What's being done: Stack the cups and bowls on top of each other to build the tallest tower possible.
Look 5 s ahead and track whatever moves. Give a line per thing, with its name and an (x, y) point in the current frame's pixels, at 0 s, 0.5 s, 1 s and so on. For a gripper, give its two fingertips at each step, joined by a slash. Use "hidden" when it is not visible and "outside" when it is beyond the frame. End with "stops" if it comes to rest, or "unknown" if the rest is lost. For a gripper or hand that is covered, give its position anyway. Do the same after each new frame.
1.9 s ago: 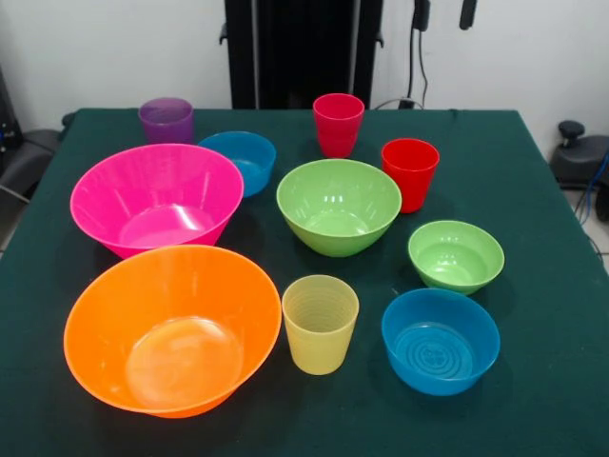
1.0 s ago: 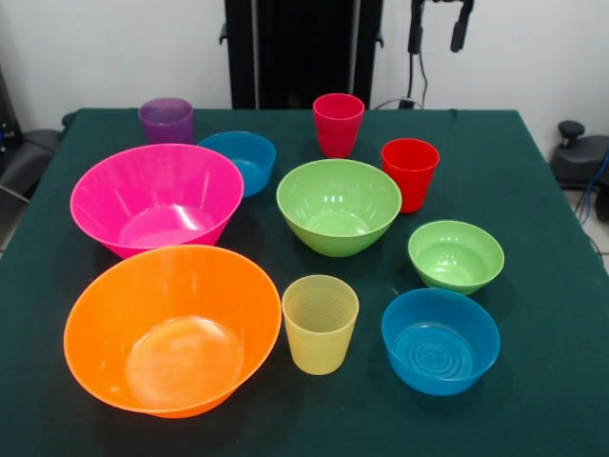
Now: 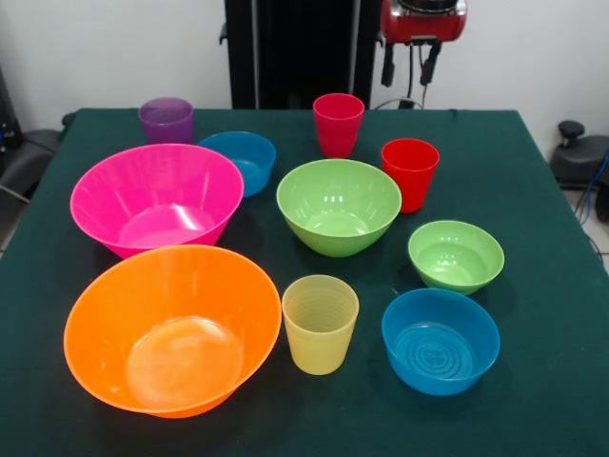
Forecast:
gripper: (423, 82)/(395, 83) (416, 86)/(388, 87) (421, 96)/(393, 96) (423, 105)/(396, 104) (427, 109)/(400, 108) (434, 111)/(407, 110) (430, 118)/(405, 116) (428, 125)/(403, 123) (435, 125)/(411, 123) (434, 123)/(410, 120) (437, 121)/(414, 118)

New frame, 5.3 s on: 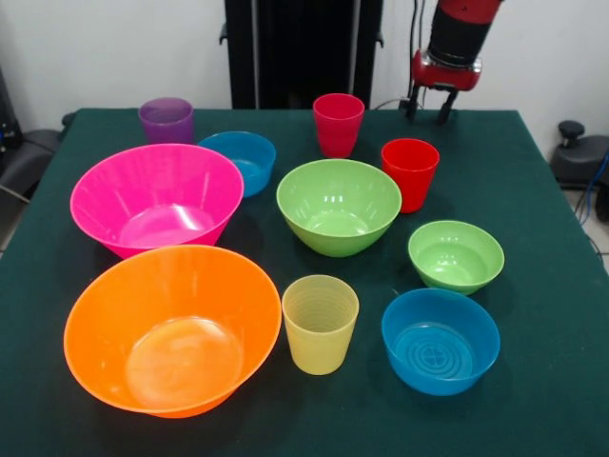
gripper: (439, 120)/(416, 118) (445, 121)/(421, 118) (445, 126)/(421, 123) (445, 128)/(421, 125) (445, 128)/(421, 125) (455, 117)/(431, 115) (469, 72)/(445, 70) (457, 68)/(434, 65) (449, 69)/(426, 66) (446, 67)/(423, 64) (432, 75)/(410, 71)

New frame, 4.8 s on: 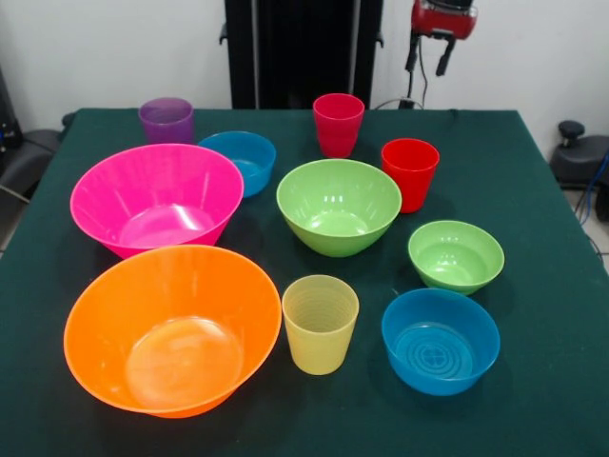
gripper: (439, 72)/(416, 69) (431, 75)/(409, 71) (434, 69)/(411, 64) (427, 73)/(405, 67) (430, 81)/(408, 76) (433, 82)/(411, 77) (437, 100)/(414, 95) (443, 109)/(420, 105) stops

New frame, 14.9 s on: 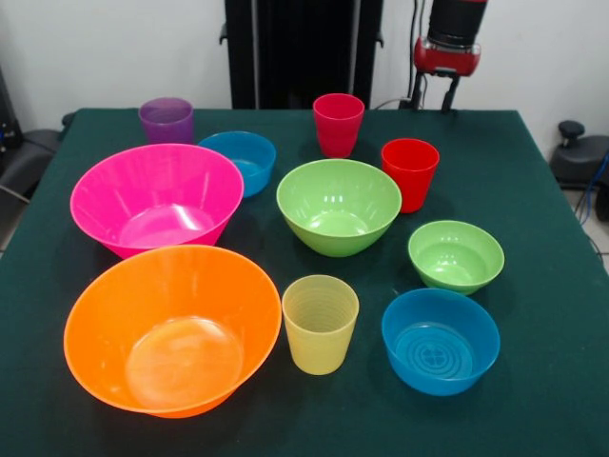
gripper: (442, 110)/(419, 107) (442, 110)/(419, 108) (442, 110)/(419, 108) (442, 110)/(419, 108) (442, 110)/(419, 108) (442, 110)/(419, 108) (442, 110)/(419, 108) (443, 103)/(420, 100) (460, 57)/(435, 51) (458, 68)/(432, 63) (459, 111)/(434, 109)

